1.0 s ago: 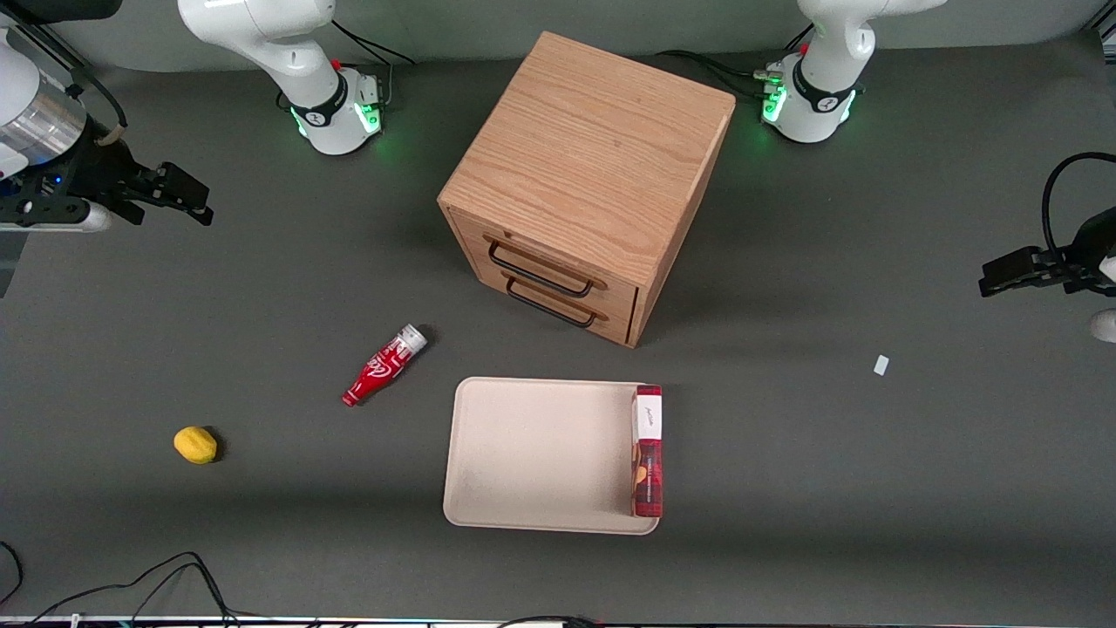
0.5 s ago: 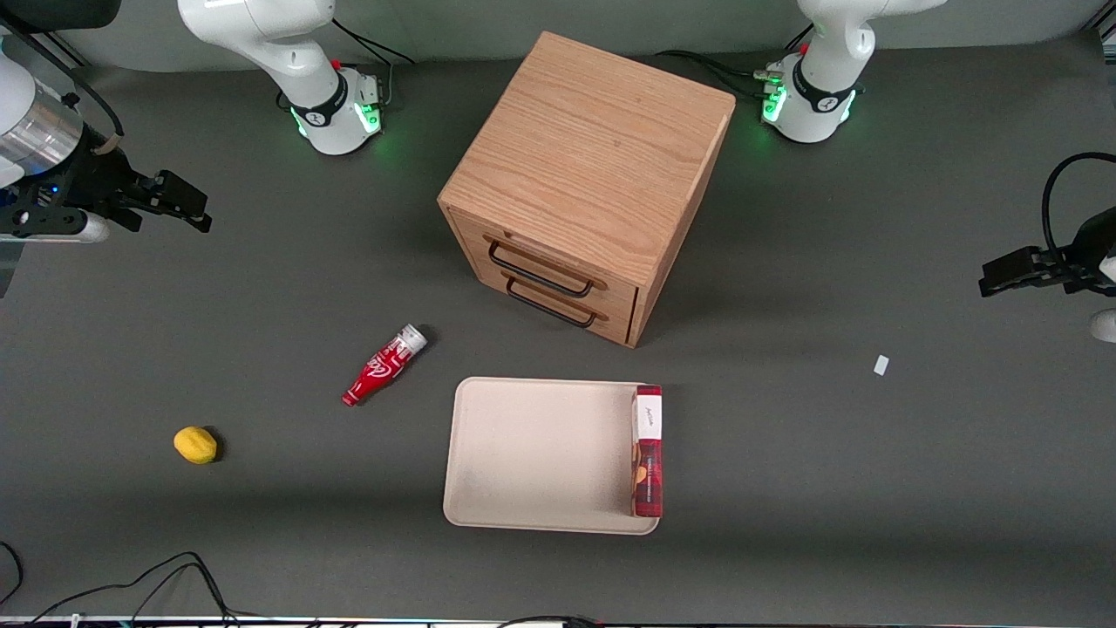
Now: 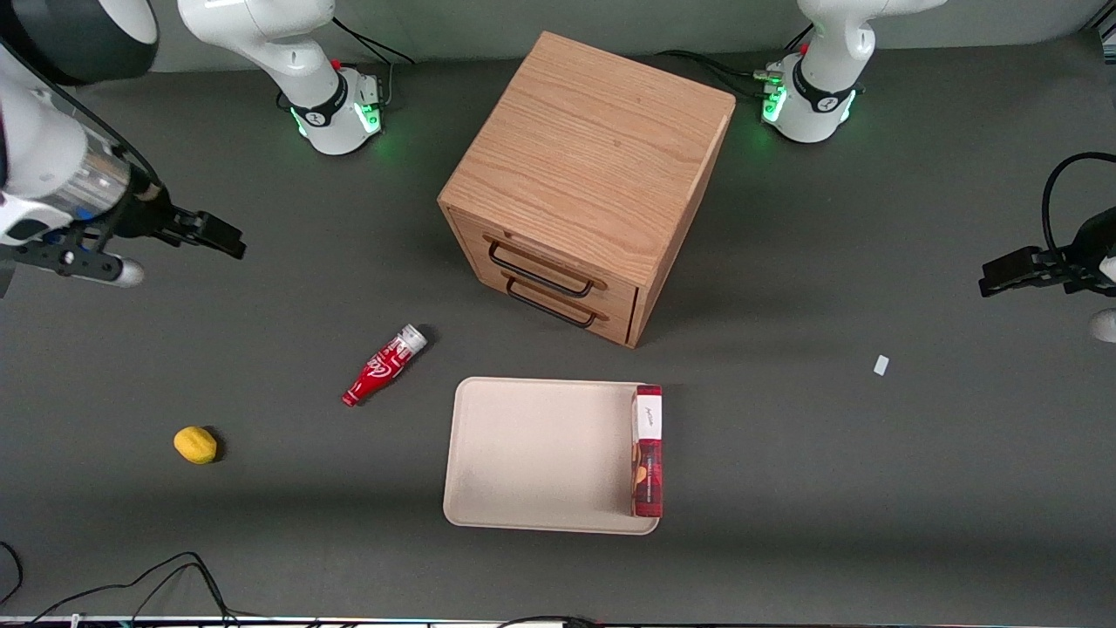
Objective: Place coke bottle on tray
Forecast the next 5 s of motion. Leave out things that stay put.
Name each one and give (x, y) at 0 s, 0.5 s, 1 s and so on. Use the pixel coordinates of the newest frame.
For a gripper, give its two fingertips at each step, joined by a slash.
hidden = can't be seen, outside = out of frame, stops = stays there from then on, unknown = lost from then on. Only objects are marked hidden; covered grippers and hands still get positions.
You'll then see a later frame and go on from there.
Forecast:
red coke bottle: (385, 365) (385, 365) (385, 365) (385, 365) (385, 365) (385, 365) (385, 365) (370, 367) (377, 380) (398, 398) (422, 419)
gripper: (184, 242)/(241, 253) (275, 279)/(320, 307) (317, 308)/(353, 340) (357, 330)/(388, 361) (373, 341)/(401, 370) (376, 347)/(404, 375) (384, 354)/(400, 371) (377, 358)/(395, 374) (325, 351)/(352, 365) (311, 361)/(347, 366) (408, 412)/(442, 410)

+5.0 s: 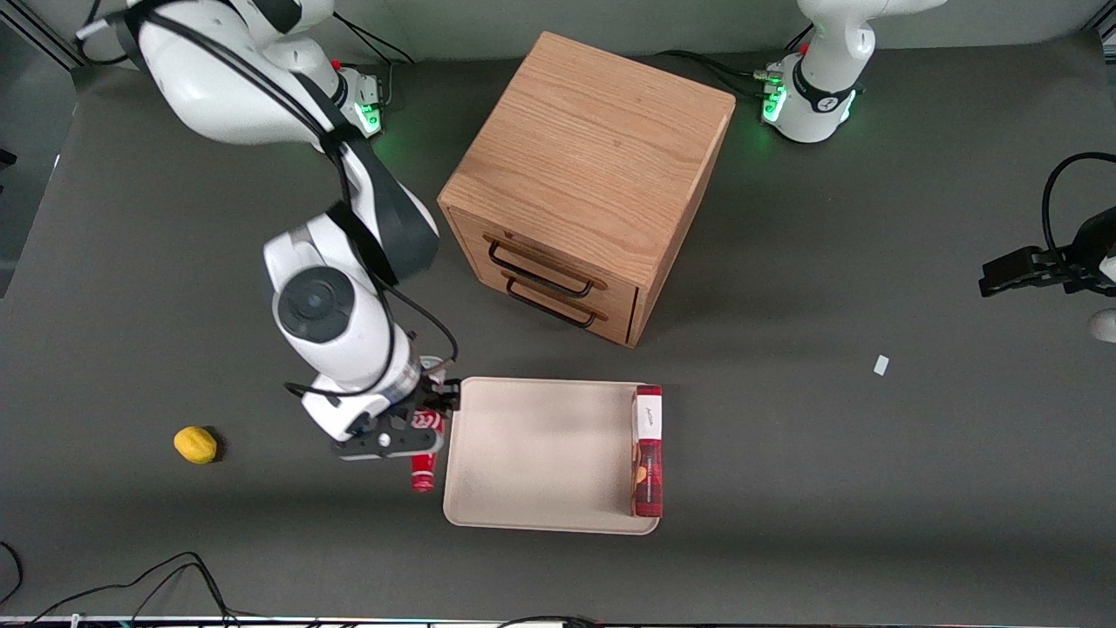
red coke bottle: (427, 422) (455, 443) (474, 454) (483, 455) stops
gripper: (413, 416)/(447, 414) (451, 447)/(480, 442) (463, 450)/(490, 446) (460, 453)/(496, 450) (456, 453)/(500, 449) (455, 454)/(502, 450) (453, 462)/(501, 458) (384, 460)/(439, 459) (285, 377)/(340, 381) (202, 264)/(258, 267) (165, 229)/(226, 228)

